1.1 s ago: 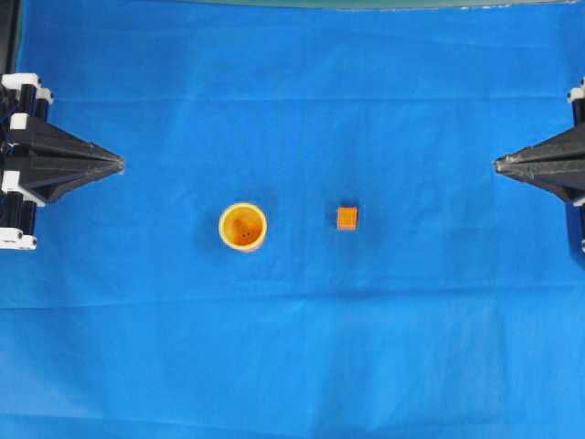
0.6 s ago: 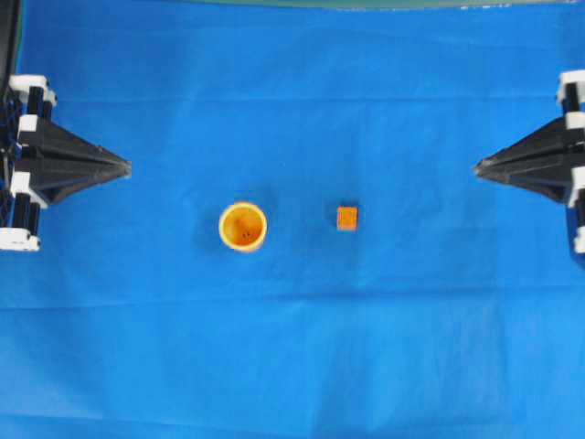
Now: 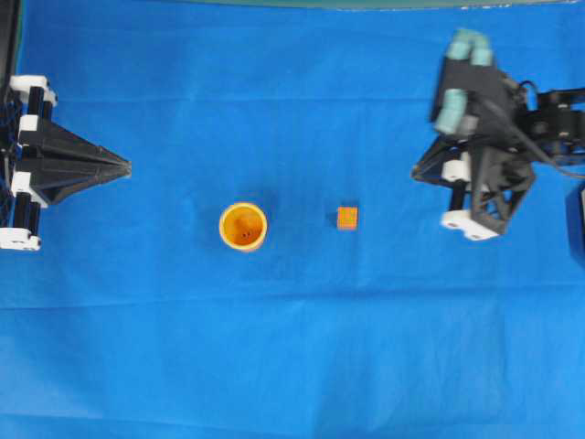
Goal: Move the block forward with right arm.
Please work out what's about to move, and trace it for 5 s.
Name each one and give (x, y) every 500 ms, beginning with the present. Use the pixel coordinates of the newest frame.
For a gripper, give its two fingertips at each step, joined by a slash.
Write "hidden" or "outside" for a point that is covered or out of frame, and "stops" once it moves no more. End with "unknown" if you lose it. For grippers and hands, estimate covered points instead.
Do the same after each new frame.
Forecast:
small orange block: (346, 218) (346, 218) (346, 218) (346, 218) (346, 218) (347, 220) (350, 222) (368, 204) (378, 223) (387, 309) (391, 367)
robot's right gripper: (390, 189)/(394, 170) (355, 215)/(366, 160) (334, 243)/(343, 188) (319, 252)/(328, 198) (320, 255)/(326, 202) (327, 256)/(330, 207) (329, 251)/(331, 212) (347, 233)/(350, 188) (354, 256)/(355, 204) (363, 336)/(364, 282) (358, 427)/(356, 368)

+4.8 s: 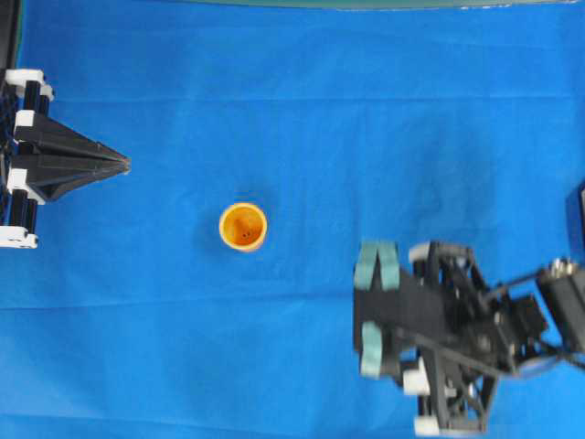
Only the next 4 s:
robot's right gripper: (361, 389)/(360, 332) outside/(355, 407) outside outside/(352, 437) stops

